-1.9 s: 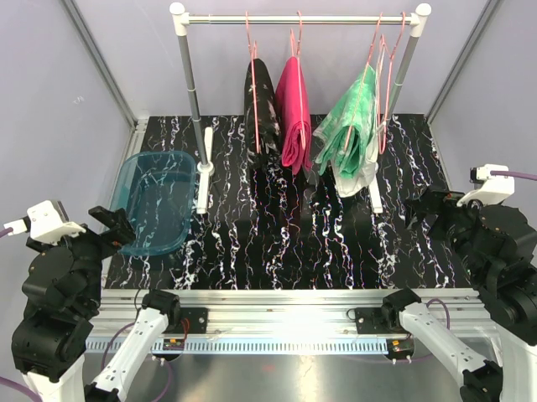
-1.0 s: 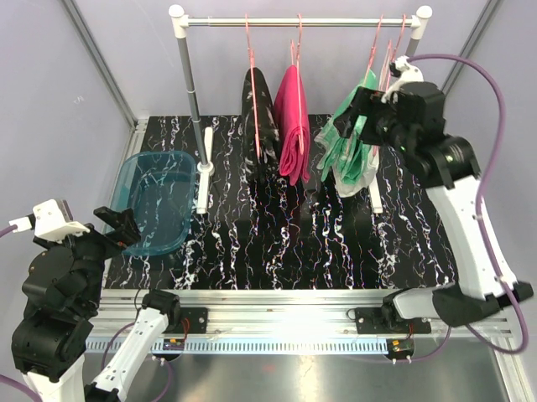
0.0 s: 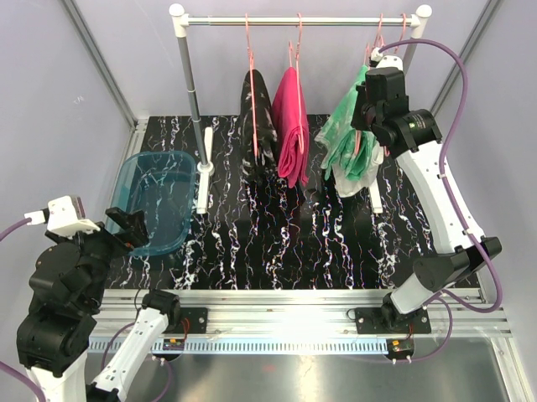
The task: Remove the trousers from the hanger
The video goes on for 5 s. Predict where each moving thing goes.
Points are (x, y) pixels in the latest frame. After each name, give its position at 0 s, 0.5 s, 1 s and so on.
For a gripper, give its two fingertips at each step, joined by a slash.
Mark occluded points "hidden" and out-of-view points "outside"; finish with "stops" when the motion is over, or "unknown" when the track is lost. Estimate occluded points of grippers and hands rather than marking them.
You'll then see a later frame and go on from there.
green tie-dye trousers: (348, 126) (346, 128) (345, 130) (346, 128) (344, 145) (352, 167) (360, 178) (362, 180) (361, 177) (355, 188) (344, 186)
pink wire hanger: (366, 90) (363, 90) (365, 83) (366, 82) (375, 96) (382, 127) (394, 142) (399, 145) (398, 146) (383, 152) (369, 164)
robot's left gripper: (104, 221)/(141, 210) (117, 218)/(153, 212) (154, 197)/(186, 202) (171, 182)/(200, 190) (224, 152)/(255, 167) (324, 178)/(357, 208) (358, 169)/(392, 195) (367, 171)/(392, 189) (378, 176)/(379, 178) (367, 172)/(368, 173) (351, 145)/(353, 147)
robot's right gripper: (357, 116)/(360, 117) (359, 114)/(359, 114) (367, 99)/(367, 99) (369, 89)/(369, 89) (383, 121)/(383, 121) (388, 154)/(388, 154) (403, 168)/(403, 168) (407, 171)/(407, 171) (405, 172)/(405, 172) (383, 181)/(383, 181) (378, 195)/(378, 195)

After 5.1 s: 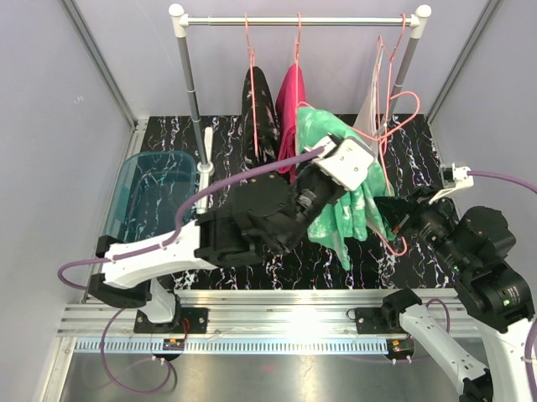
green tie-dye trousers: (342, 184) (298, 151) (211, 130) (115, 171) (112, 205) (134, 223) (134, 212) (93, 214) (122, 214) (139, 211) (142, 206)
pink wire hanger: (368, 166) (365, 194) (374, 184) (373, 171) (373, 174) (373, 177) (372, 180) (372, 178) (377, 177) stops
robot's left gripper: (346, 141)/(348, 142) (257, 87)/(259, 88) (175, 71)/(178, 71) (96, 128)/(98, 128) (86, 181)/(88, 181) (111, 184)/(112, 185) (111, 175)/(112, 176) (69, 180)/(71, 180) (131, 178)/(132, 179) (155, 178)/(156, 179) (170, 173)/(171, 174)
robot's right gripper: (376, 197)/(376, 197) (371, 219)/(371, 219) (383, 213)/(383, 213) (385, 200)/(385, 200) (384, 206)/(384, 206) (387, 210)/(387, 210) (385, 213)/(385, 213) (385, 211)/(385, 211) (388, 212)/(388, 212) (394, 214)/(394, 214) (394, 214)/(394, 214)

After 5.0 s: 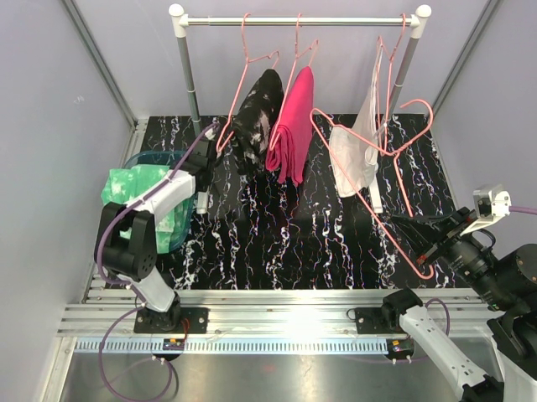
green tie-dye trousers: (143, 205) (148, 205) (154, 203) (160, 207) stops
pink wire hanger: (381, 176) (381, 177) (380, 178) (380, 178) (387, 162) (383, 126) (374, 84) (371, 80) (373, 83) stops
robot's left gripper: (171, 174)/(172, 175) (185, 179)/(186, 180) (192, 181)/(193, 181) (181, 172)/(197, 173) (154, 159)/(183, 152) (125, 188)/(154, 169) (117, 215)/(147, 196) (123, 218)/(154, 202) (120, 220)/(153, 205) (119, 219)/(152, 204) (128, 222)/(159, 208)
robot's right gripper: (394, 214)/(394, 214) (394, 216)/(394, 216) (394, 216)/(394, 216) (394, 216)/(394, 216) (394, 199)/(394, 199) (390, 143)/(390, 143) (371, 107)/(371, 107) (369, 104)/(369, 104) (366, 110)/(381, 111) (352, 118)/(385, 113) (301, 107)/(327, 109)

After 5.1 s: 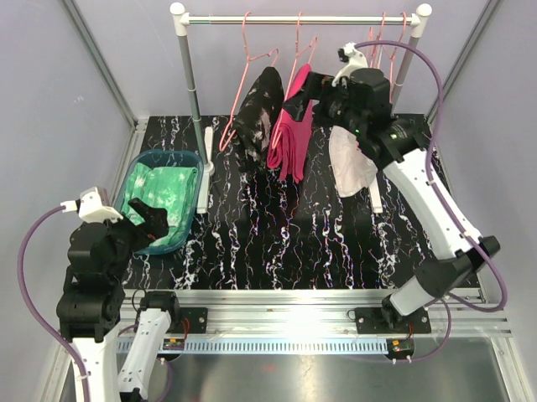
magenta trousers: (290, 125) (292, 124) (294, 122) (299, 128) (305, 128) (309, 120) (334, 147) (332, 165) (340, 167) (333, 173) (332, 175)
pink wire hanger: (293, 85) (296, 85) (301, 84) (305, 83) (312, 78) (327, 71) (354, 97) (357, 119) (359, 121) (355, 128) (354, 131)
robot's left gripper: (134, 222)/(164, 209) (139, 222)/(169, 210) (149, 222)/(178, 212) (159, 216)/(187, 209) (162, 175)/(190, 172) (228, 141)/(263, 158) (303, 156)/(334, 186) (336, 165)/(363, 194) (355, 178)/(355, 179) (348, 185)/(350, 186) (347, 183)/(353, 190)
robot's right gripper: (285, 105)/(313, 108) (291, 111)/(306, 112) (304, 117)/(305, 117) (312, 113)/(313, 113) (319, 106)/(320, 106) (329, 103)/(330, 103) (353, 141)/(354, 141) (356, 157)/(357, 157) (356, 160)/(356, 160) (353, 167)/(354, 167) (354, 166)/(354, 166)

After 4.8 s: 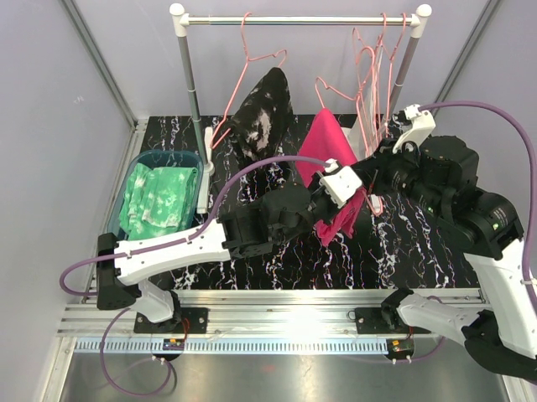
magenta trousers: (331, 174) (334, 176) (340, 176) (324, 187) (327, 197) (294, 161) (212, 160) (134, 190) (120, 220) (110, 213) (111, 202)
pink wire hanger: (354, 131) (352, 131) (356, 131) (347, 142) (338, 163) (346, 175) (350, 179) (349, 172) (349, 166) (354, 163) (356, 162)
robot's left gripper: (346, 183)/(352, 190) (348, 179)/(357, 191) (356, 184)/(357, 184) (338, 189)/(338, 189) (313, 166)/(313, 167) (272, 104)/(273, 104) (172, 76)/(173, 77) (89, 145)/(90, 144) (104, 187)/(104, 187) (87, 180)/(87, 180) (89, 162)/(90, 162)
robot's right gripper: (354, 166)/(354, 166) (352, 167)/(352, 167) (354, 167)/(355, 167) (348, 178)/(349, 178) (346, 194)/(347, 194) (352, 210)/(353, 209) (357, 212)/(358, 212) (356, 200)/(357, 200) (356, 201)/(357, 200) (359, 200)/(360, 200) (362, 201)/(363, 201)

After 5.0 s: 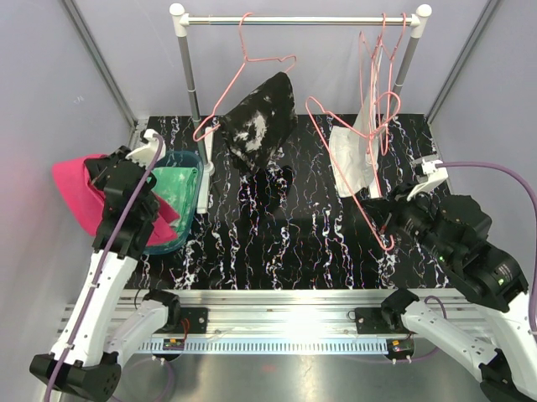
magenta trousers: (111, 201) (123, 207) (135, 212) (141, 209) (146, 210) (152, 210) (158, 210) (160, 209) (161, 205) stops
pink wire hanger: (357, 162) (356, 164) (355, 166) (357, 167) (358, 169) (359, 172) (359, 173) (358, 174) (355, 171) (370, 144) (353, 84)
pink wire hanger: (244, 80) (245, 81) (245, 81) (246, 83) (250, 86) (255, 86) (260, 84) (262, 81) (261, 82) (260, 84) (257, 86)
robot's left gripper: (90, 162)/(90, 162) (95, 173)/(96, 173) (115, 167)/(116, 167) (146, 167)/(146, 167) (166, 178)/(166, 178) (184, 179)/(184, 179) (169, 176)/(196, 170) (150, 216)/(170, 195) (156, 227)/(171, 204) (128, 195)/(148, 170) (125, 218)/(153, 199)
robot's right gripper: (362, 201)/(363, 201) (361, 204)/(361, 204) (362, 206)/(362, 205) (363, 207)/(364, 207) (364, 208)/(365, 208) (365, 210)/(366, 210) (366, 212)/(367, 212) (365, 212)/(365, 211) (357, 211)/(358, 211) (375, 184)/(376, 183) (354, 112)/(355, 112)

